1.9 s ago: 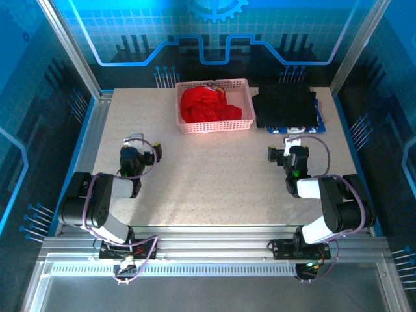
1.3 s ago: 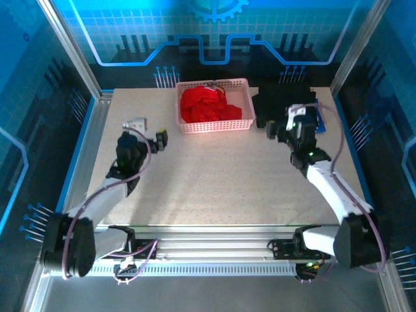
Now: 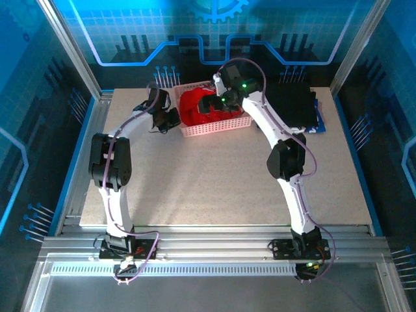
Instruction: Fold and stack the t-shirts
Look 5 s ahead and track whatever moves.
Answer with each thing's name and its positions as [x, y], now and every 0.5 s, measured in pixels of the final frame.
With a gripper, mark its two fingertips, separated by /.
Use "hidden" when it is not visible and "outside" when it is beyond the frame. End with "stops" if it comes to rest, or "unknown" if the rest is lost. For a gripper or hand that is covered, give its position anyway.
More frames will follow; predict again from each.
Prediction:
pink plastic basket: [213, 107] [212, 110] [211, 112] [194, 113] [166, 114] [138, 115] [129, 114] [124, 112] [120, 109] stops
red printed t-shirt: [207, 107] [205, 112] [205, 107] [214, 107] [230, 114] [246, 121] [240, 131] [228, 141] [217, 151] stops
robot's left gripper: [178, 124]/[178, 123] [182, 161]/[182, 161] [175, 143]/[185, 136] [173, 129]/[181, 120] [179, 124]/[179, 124] [122, 142]/[122, 140] [107, 139]/[107, 137] [123, 136]/[129, 116] [171, 142]/[186, 130] [197, 140]/[209, 136] [200, 136]/[207, 135]
robot's right gripper: [201, 110]/[221, 108] [203, 121]/[221, 118] [204, 116]/[205, 116] [255, 30]/[255, 30] [262, 82]/[263, 82] [250, 104]/[251, 104] [222, 127]/[223, 127] [218, 126]/[235, 125] [238, 169]/[252, 170] [226, 182]/[236, 179] [234, 176]/[235, 176]

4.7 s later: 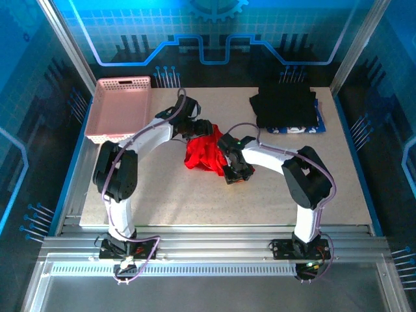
red printed t-shirt: [217, 151] [217, 151] [213, 120] [215, 106] [227, 133] [229, 151] [223, 153] [220, 154] [220, 154] [221, 131] [227, 106]
robot's left gripper: [199, 135]/[210, 132] [203, 137]/[203, 137] [180, 99]/[181, 99] [148, 68]/[148, 68] [165, 116]/[165, 115] [163, 134]/[163, 134] [165, 127]/[165, 127] [164, 143]/[164, 143] [163, 149]/[163, 149] [154, 125]/[154, 125] [148, 56]/[149, 56]
robot's right gripper: [231, 181]/[238, 179] [236, 170]/[236, 170] [256, 122]/[256, 122] [292, 82]/[293, 82] [294, 130]/[295, 131] [295, 153]/[297, 154] [283, 143]/[292, 149] [260, 178]/[269, 185] [263, 179]/[264, 180] [285, 123]/[286, 123] [303, 69]/[304, 69]

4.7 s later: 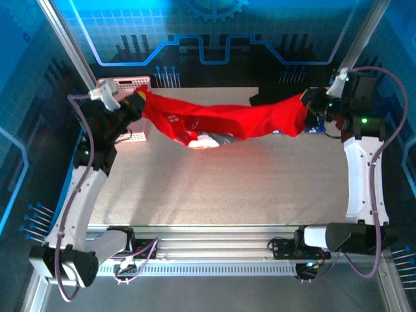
red printed t-shirt: [222, 120] [226, 107] [214, 135] [209, 146] [209, 146] [212, 148] [214, 150] [217, 151] stops
robot's left gripper: [142, 95]/[142, 94] [150, 52]/[151, 52] [155, 126]/[157, 125] [152, 159]/[153, 157] [149, 163]/[153, 157] [131, 180]/[139, 163] [135, 176]/[147, 159] [138, 174]/[151, 159] [138, 174]/[151, 159] [138, 174]/[151, 160] [136, 177]/[149, 162]
robot's right gripper: [303, 97]/[303, 97] [303, 66]/[303, 66] [260, 126]/[260, 126] [241, 165]/[241, 165] [272, 128]/[272, 128] [248, 201]/[255, 198] [267, 185]/[281, 192] [273, 175]/[283, 184] [271, 166]/[279, 176] [272, 170]/[275, 175] [277, 176]/[278, 176]

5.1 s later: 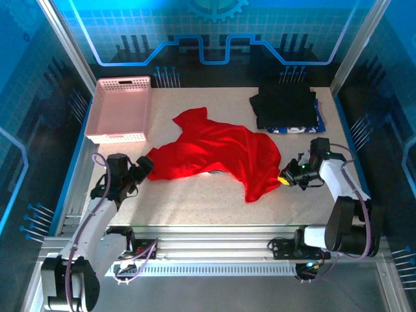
red printed t-shirt: [218, 152] [219, 153] [219, 153] [219, 153] [219, 153] [220, 153] [221, 152] [223, 153] [225, 160] stops
robot's left gripper: [136, 178]/[149, 163] [137, 183]/[150, 168] [138, 180]/[151, 166] [138, 164]/[152, 149] [143, 166]/[155, 157] [142, 169]/[148, 166] [136, 165]/[136, 165] [131, 187]/[133, 185] [128, 188]/[138, 173] [161, 183]/[172, 173] [168, 209]/[178, 200]
robot's right gripper: [279, 178]/[279, 179] [283, 195]/[290, 203] [279, 197]/[285, 206] [284, 195]/[285, 195] [293, 187]/[294, 187] [295, 187]/[295, 188] [300, 179]/[300, 179] [323, 166]/[323, 166] stops

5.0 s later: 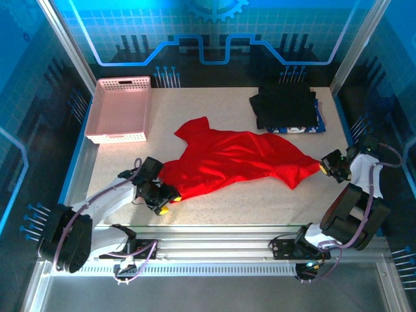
red printed t-shirt: [225, 160] [225, 160] [226, 159] [227, 159] [224, 159] [215, 137] [227, 126] [242, 139] [246, 131] [241, 131] [238, 142]
robot's left gripper: [168, 209]/[178, 200] [174, 203]/[176, 201] [167, 162]/[167, 162] [167, 166]/[167, 165] [162, 182]/[162, 182] [144, 93]/[144, 92] [127, 67]/[127, 67] [152, 111]/[152, 111] [162, 84]/[162, 84] [160, 88]/[160, 88] [167, 117]/[167, 116]
robot's right gripper: [321, 167]/[322, 167] [319, 170]/[319, 171] [319, 168]/[320, 169] [320, 167]/[320, 168] [316, 160]/[316, 161] [320, 91]/[320, 91] [345, 65]/[345, 66] [349, 77]/[350, 77] [351, 67]/[352, 67] [326, 114]/[326, 115] [318, 134]/[318, 134]

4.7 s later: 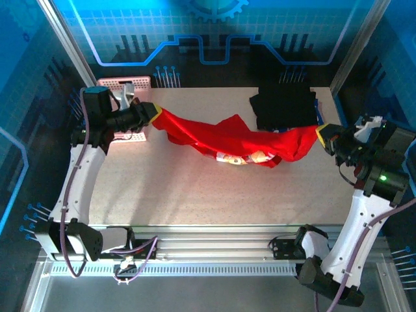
red printed t-shirt: [238, 139] [238, 143] [239, 147] stops
robot's left gripper: [160, 110]/[160, 110] [181, 118]/[181, 118] [180, 135]/[191, 127] [182, 145]/[187, 134] [184, 147]/[187, 138] [178, 149]/[181, 141] [179, 143]/[179, 143] [174, 142]/[175, 139] [178, 144]/[180, 137] [180, 144]/[180, 144] [179, 131]/[179, 131]
robot's right gripper: [319, 129]/[319, 129] [316, 131]/[316, 131] [316, 135]/[316, 135] [317, 136]/[318, 136] [317, 136]/[317, 137] [319, 137]/[319, 138] stops

